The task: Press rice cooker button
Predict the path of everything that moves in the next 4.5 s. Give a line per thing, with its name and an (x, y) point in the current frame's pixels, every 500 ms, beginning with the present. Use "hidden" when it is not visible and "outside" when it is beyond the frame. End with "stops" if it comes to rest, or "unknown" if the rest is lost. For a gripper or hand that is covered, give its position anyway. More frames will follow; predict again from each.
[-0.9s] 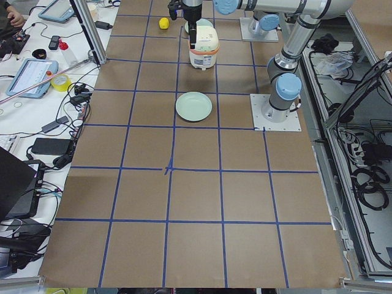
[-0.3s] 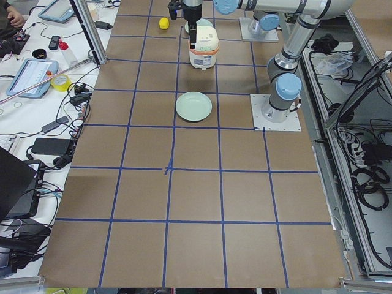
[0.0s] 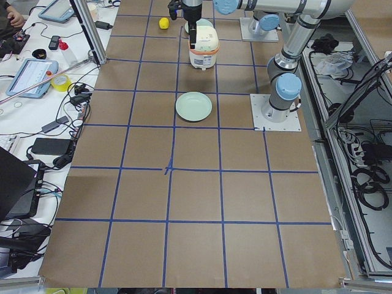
white rice cooker lid: (204, 38) (204, 38) (204, 38) (204, 38) (204, 38) (204, 38) (205, 34) (206, 32) stops

